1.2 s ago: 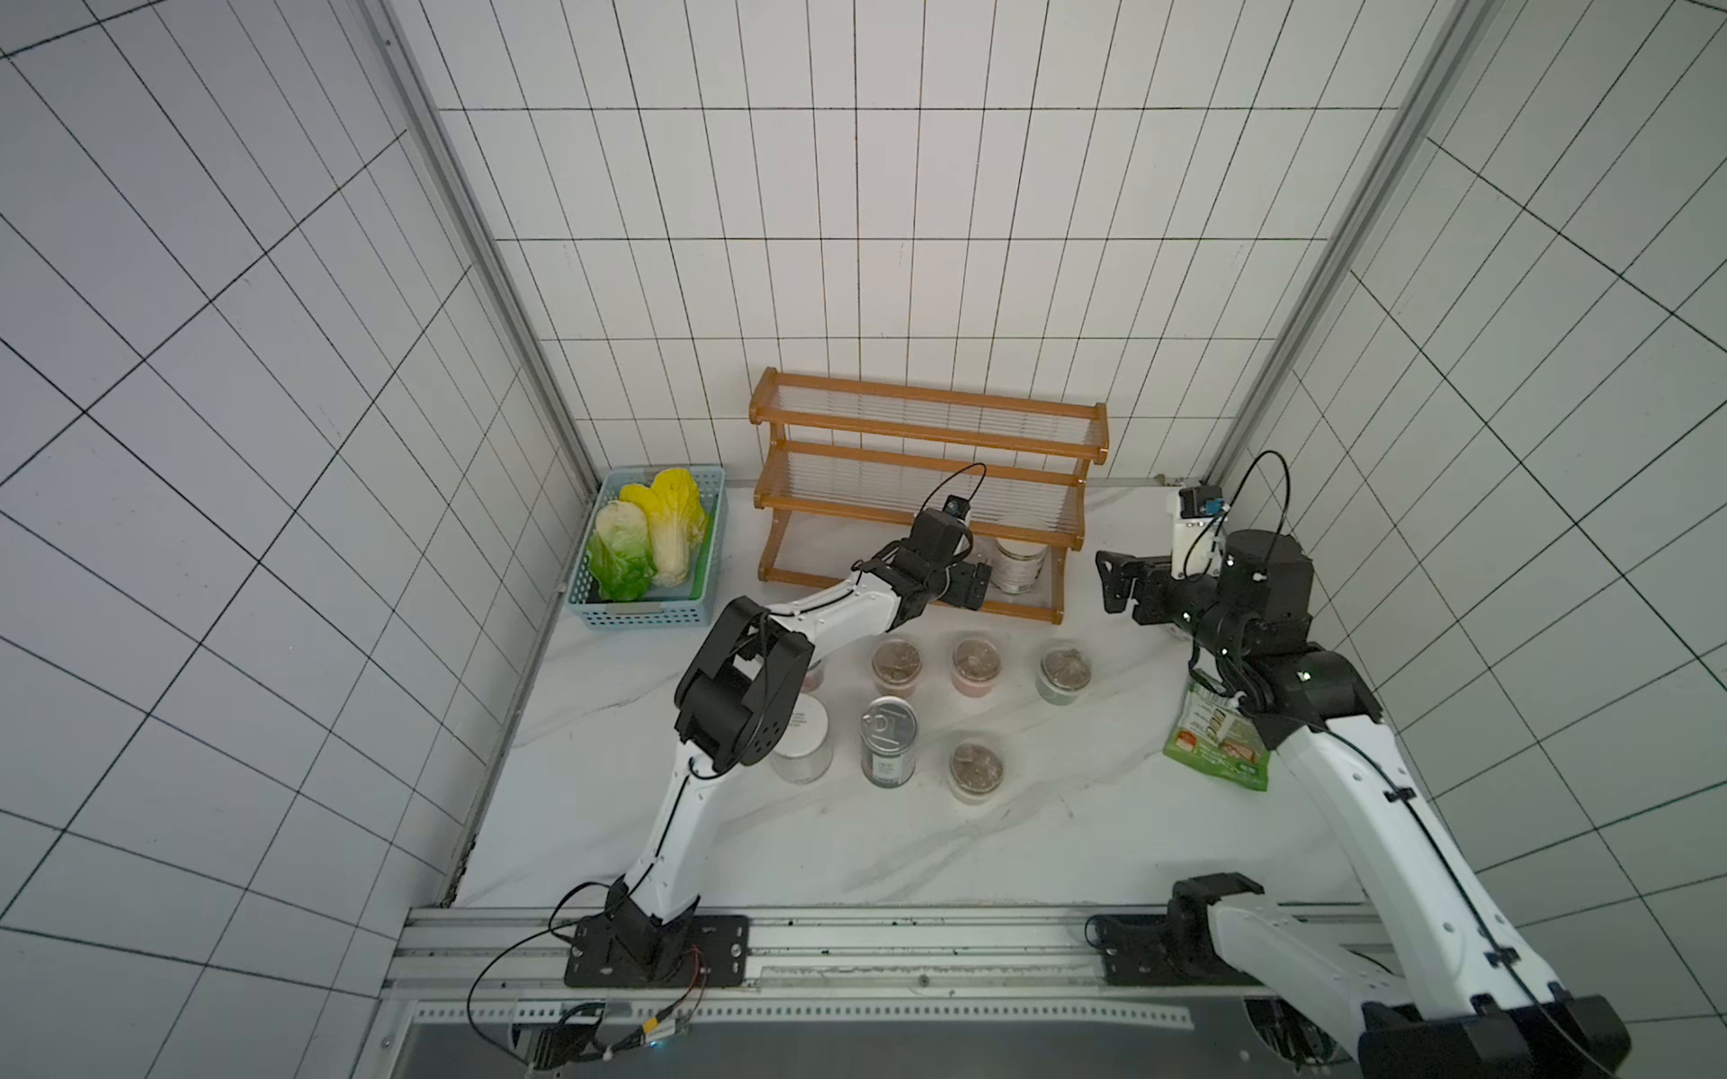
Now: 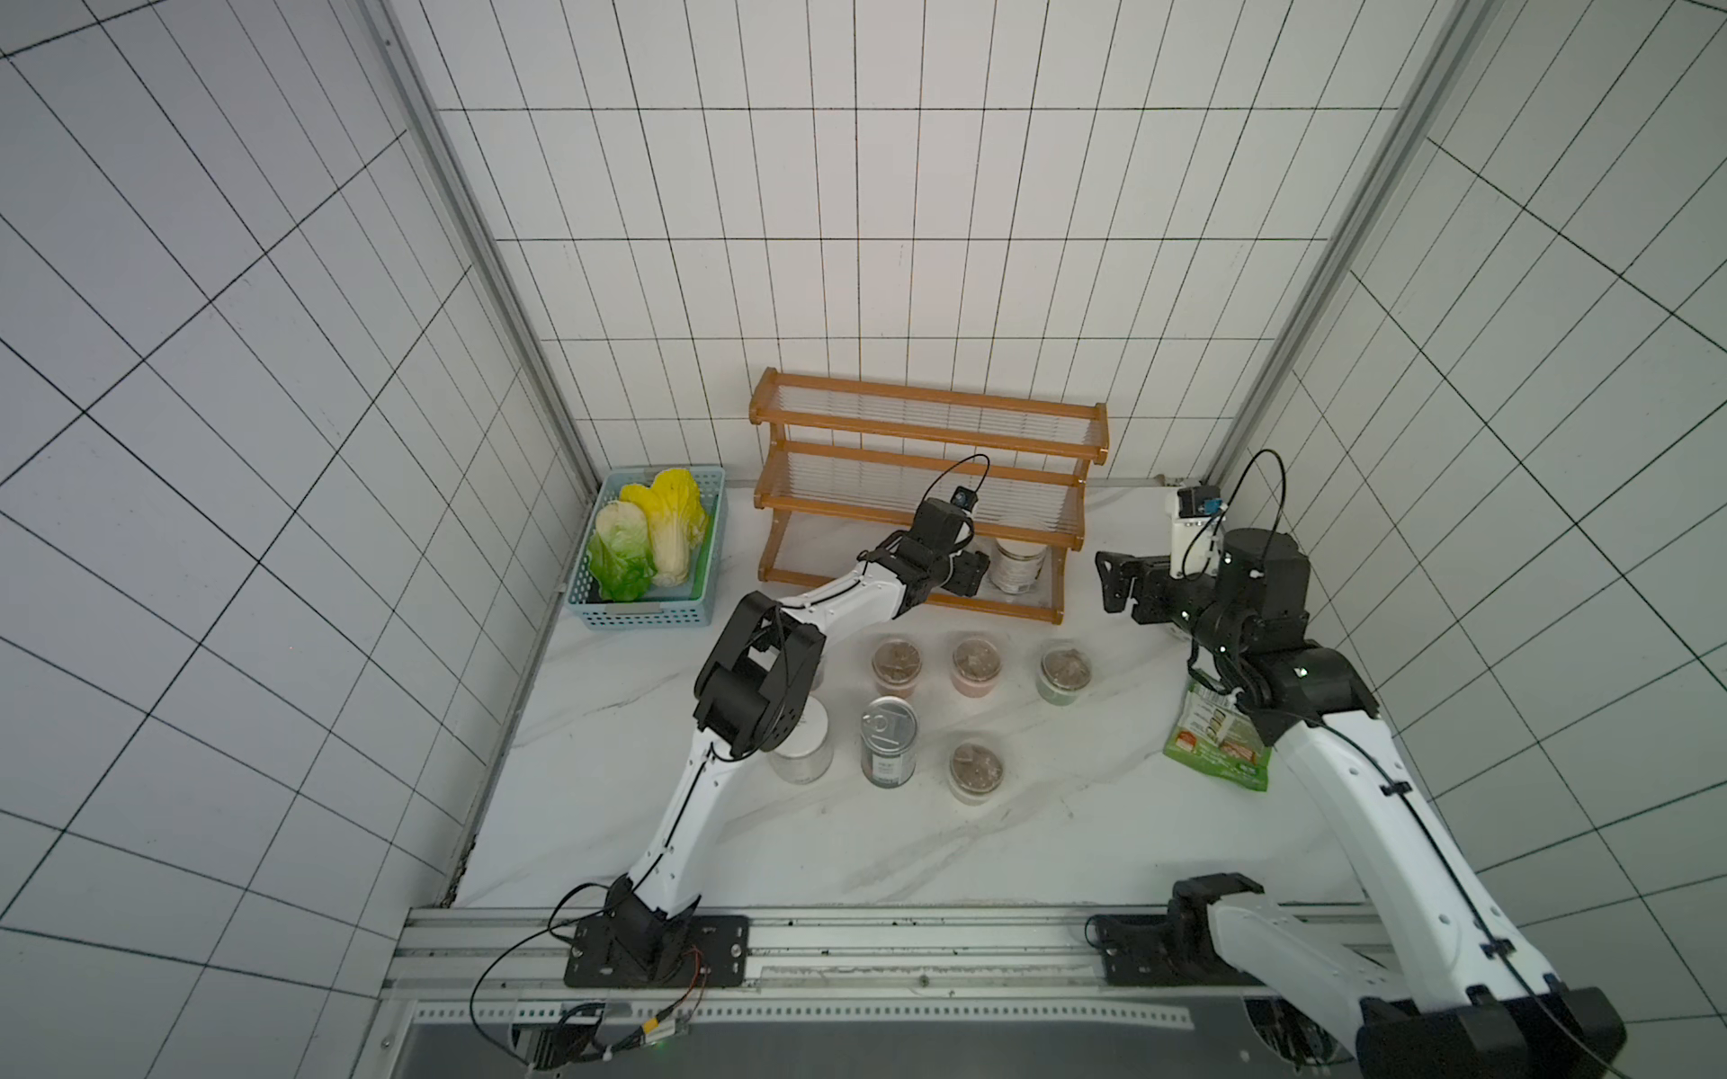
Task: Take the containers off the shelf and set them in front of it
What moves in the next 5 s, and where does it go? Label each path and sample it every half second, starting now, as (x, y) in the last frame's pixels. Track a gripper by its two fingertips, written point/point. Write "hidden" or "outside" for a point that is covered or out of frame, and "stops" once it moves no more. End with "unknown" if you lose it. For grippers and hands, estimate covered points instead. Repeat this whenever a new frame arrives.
robot's left gripper: (944, 547)/(984, 565) (928, 568)/(970, 587) (956, 622)/(1002, 650) (1035, 732)/(1081, 772) (1045, 743)/(1089, 784) (1038, 734)/(1094, 787) (954, 702)/(1016, 754) (819, 644)/(885, 665) (807, 655)/(871, 670) stops
robot's right gripper: (1098, 556)/(1172, 552) (1098, 556)/(1172, 552) (1101, 556)/(1174, 552) (1142, 553)/(1226, 553) (1146, 553)/(1231, 554) (1144, 553)/(1229, 554) (1110, 559)/(1185, 557) (996, 583)/(1059, 582) (989, 572)/(1051, 575) (987, 549)/(1046, 550) (984, 538)/(1035, 535)

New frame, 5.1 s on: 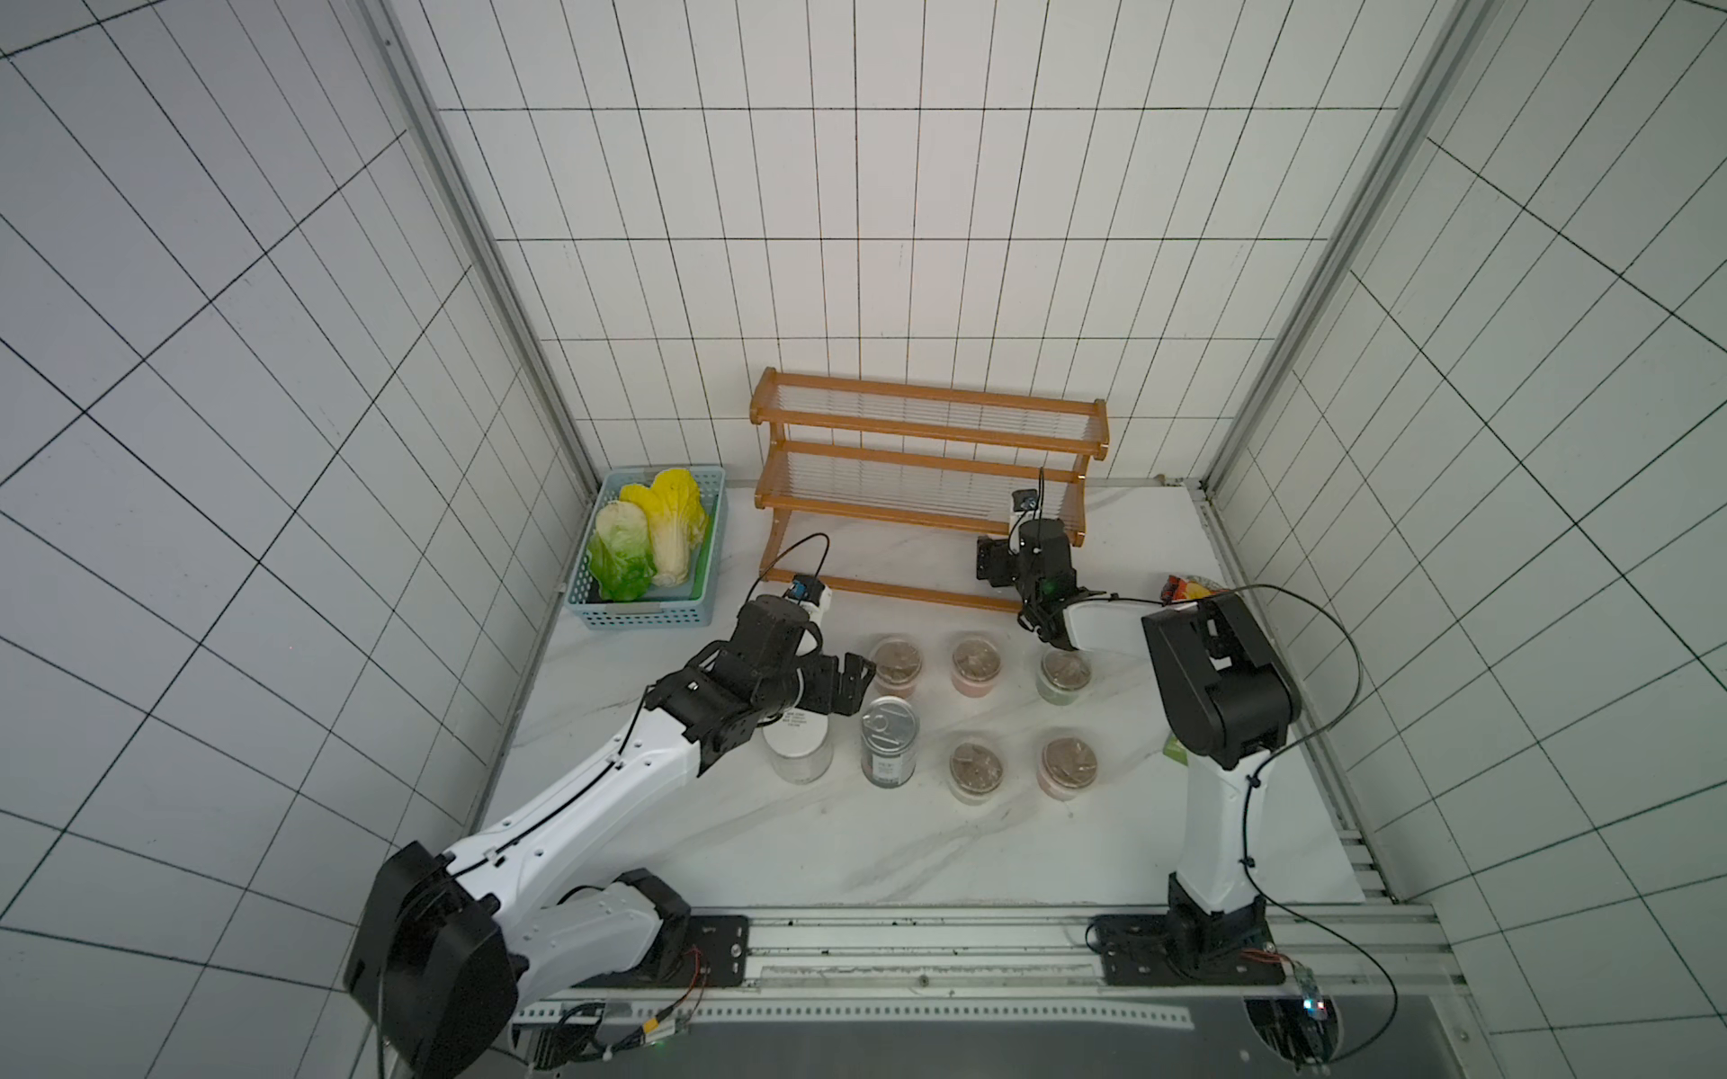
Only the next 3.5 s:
white-lidded canister: hidden (974, 556) (962, 568) (931, 639) (837, 789) (799, 848) stops
robot's left gripper: (805, 657)/(868, 670) (805, 658)/(868, 671) (793, 650)/(857, 661) (742, 622)/(806, 617) (736, 594)/(799, 587) (736, 597)/(799, 590) (738, 600)/(800, 593) (689, 606)/(753, 590)
robot's right gripper: (982, 538)/(1033, 534) (948, 555)/(997, 541) (937, 573)/(987, 549) (906, 644)/(947, 588) (805, 852)/(816, 771) (784, 899)/(789, 821) (781, 895)/(787, 808) (843, 799)/(864, 703)

